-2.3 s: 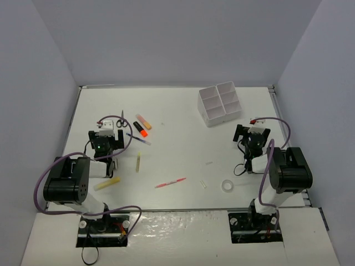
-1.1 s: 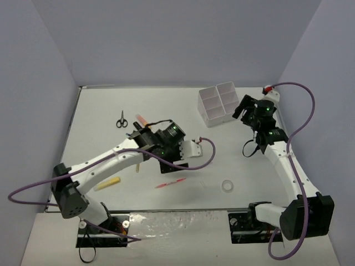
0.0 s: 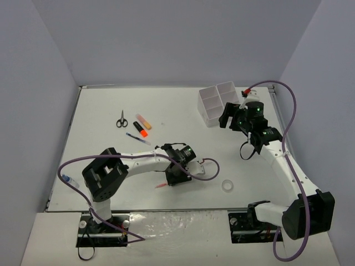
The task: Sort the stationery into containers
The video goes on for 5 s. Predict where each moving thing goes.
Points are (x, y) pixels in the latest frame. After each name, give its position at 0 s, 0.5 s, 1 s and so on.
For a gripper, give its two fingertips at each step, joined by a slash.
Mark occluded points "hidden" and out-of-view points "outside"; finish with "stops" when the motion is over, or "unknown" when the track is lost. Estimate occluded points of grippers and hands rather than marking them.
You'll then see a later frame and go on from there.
pink pen: (170, 183) (164, 165) (148, 127) (142, 128) (143, 129) (139, 127) (134, 124) (138, 119) (137, 119) (134, 122) (133, 125)
robot's left gripper: (172, 178)/(173, 184) (164, 170)/(165, 172) (150, 126)/(152, 128) (144, 127)/(145, 128) (144, 127)/(145, 128) (143, 126)/(145, 127) (136, 123)/(137, 124) (139, 118)/(141, 120) (139, 116)/(140, 117) (136, 120)/(137, 121) (134, 123)/(136, 124)
robot's right gripper: (220, 119)/(237, 121) (218, 121)/(231, 122) (214, 128)/(222, 119) (209, 160)/(210, 148) (210, 163)/(211, 153) (216, 109)/(236, 100) (215, 99)/(234, 105) (204, 128)/(218, 145) (211, 124)/(219, 138) (205, 149)/(213, 163) (207, 154)/(214, 167)

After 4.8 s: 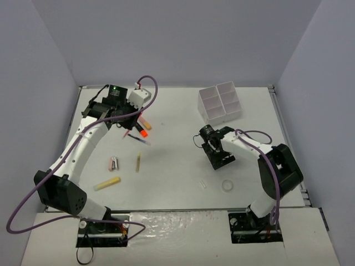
pink pen: (133, 125) (132, 124) (130, 124) (129, 124) (135, 121) (145, 118) (159, 119) (161, 114) (161, 113) stops
short clear pen cap: (209, 163) (209, 163) (209, 163) (209, 163) hidden hidden hidden (165, 76) (162, 85) (161, 88) (161, 90)
robot's left gripper: (134, 123)/(136, 124) (134, 123)/(135, 124) (132, 122)/(134, 123) (131, 121)/(132, 122) (138, 120)/(140, 121) (144, 120)/(146, 121) (161, 118)/(162, 119) (162, 111)/(163, 112) (161, 111)/(163, 112) stops
robot's right gripper: (207, 153)/(214, 167) (209, 155)/(214, 166) (208, 158)/(212, 165) (208, 160)/(209, 162) (199, 127)/(201, 129) (188, 62)/(191, 62) (164, 68)/(166, 66) (165, 73)/(166, 71) (162, 82)/(163, 80) (161, 84)/(162, 82) (161, 86)/(162, 84)

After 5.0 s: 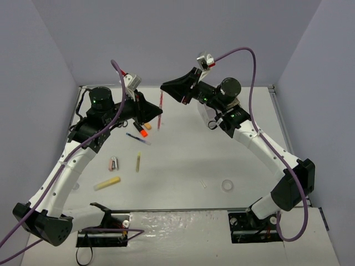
pink pen: (160, 110) (159, 109) (158, 108) (156, 108) (157, 109) (155, 111) (153, 113) (151, 114) (149, 115) (146, 109) (143, 104)
short clear pen cap: (161, 90) (161, 91) (160, 92) (159, 92) (156, 93) (154, 95) (153, 98) (151, 99) (149, 101) (145, 96) (142, 91)
robot's left gripper: (160, 109)/(162, 110) (160, 108)/(162, 109) (159, 106)/(160, 107) (156, 105)/(158, 106) (157, 105)/(158, 106) (154, 108)/(155, 109) (152, 113)/(154, 113) (150, 114)/(152, 115) (148, 114)/(150, 115) (146, 112)/(148, 113) (143, 104)/(144, 105)
robot's right gripper: (161, 86)/(162, 84) (162, 86)/(163, 85) (160, 87)/(161, 86) (158, 89)/(159, 87) (154, 91)/(156, 89) (153, 96)/(154, 94) (150, 102)/(152, 100) (150, 104)/(151, 102) (148, 103)/(150, 101) (145, 110)/(148, 106) (153, 114)/(158, 108)

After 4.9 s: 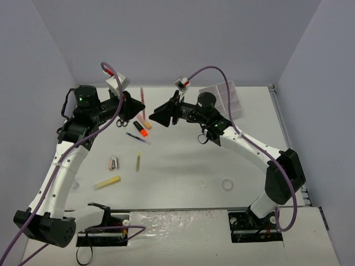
pink pen: (143, 104) (144, 104) (144, 104) (145, 103) (180, 81) (215, 81) (214, 81) (214, 83) (213, 88) (213, 92) hidden
short clear pen cap: (141, 91) (142, 91) (143, 91) (145, 88) (178, 69) hidden (215, 70) (215, 74) (215, 81) (215, 88) hidden
robot's left gripper: (143, 104)/(144, 106) (144, 104)/(145, 105) (144, 104)/(145, 105) (143, 105)/(145, 106) (126, 99)/(145, 109) (113, 108)/(134, 118) (112, 115)/(133, 125) (113, 117)/(133, 126) (115, 128)/(135, 135) (118, 139)/(134, 146) (128, 155)/(142, 159)
robot's right gripper: (150, 117)/(154, 111) (153, 92)/(157, 83) (140, 101)/(143, 95) (138, 100)/(139, 98) (173, 75)/(175, 74) (213, 77)/(216, 77) (212, 75)/(215, 75) (212, 73)/(214, 72) (207, 84)/(214, 84) (208, 82)/(218, 82) (196, 84)/(207, 83)

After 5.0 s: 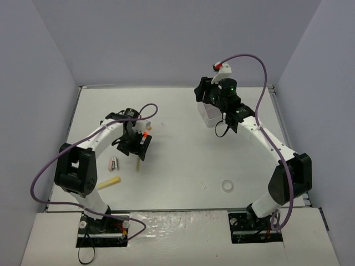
thin yellow pen: (138, 162) (138, 162) (138, 162) (131, 147) (124, 129) (120, 132) (119, 134) (118, 136) (117, 138) stops
robot's left gripper: (129, 155)/(143, 160) (133, 163)/(145, 167) (137, 164)/(138, 164) (138, 145)/(140, 146) (121, 131)/(123, 132) (116, 140)/(118, 141) (114, 142)/(117, 143) (115, 143)/(117, 144) (114, 144)/(116, 145) stops
robot's right gripper: (196, 90)/(207, 89) (200, 111)/(210, 110) (200, 117)/(210, 116) (199, 142)/(208, 141) (195, 177)/(204, 175) (200, 181)/(208, 179) (200, 186)/(206, 184) (198, 185)/(208, 184) (190, 159)/(208, 162) (198, 157)/(208, 177) (198, 175)/(207, 192)

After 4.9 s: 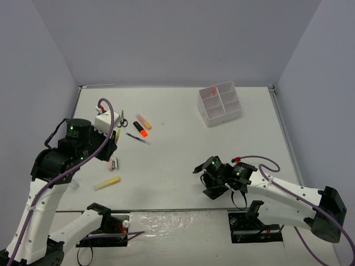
robot's right gripper: (194, 172)/(204, 191) (194, 159)/(208, 171) (199, 180)/(211, 179) (198, 185)/(205, 183) (199, 184)/(202, 184) (175, 153)/(177, 151) (193, 144)/(193, 142) (192, 146)/(191, 143) (192, 146)/(191, 141) (193, 148)/(190, 139) (187, 134)/(187, 123)

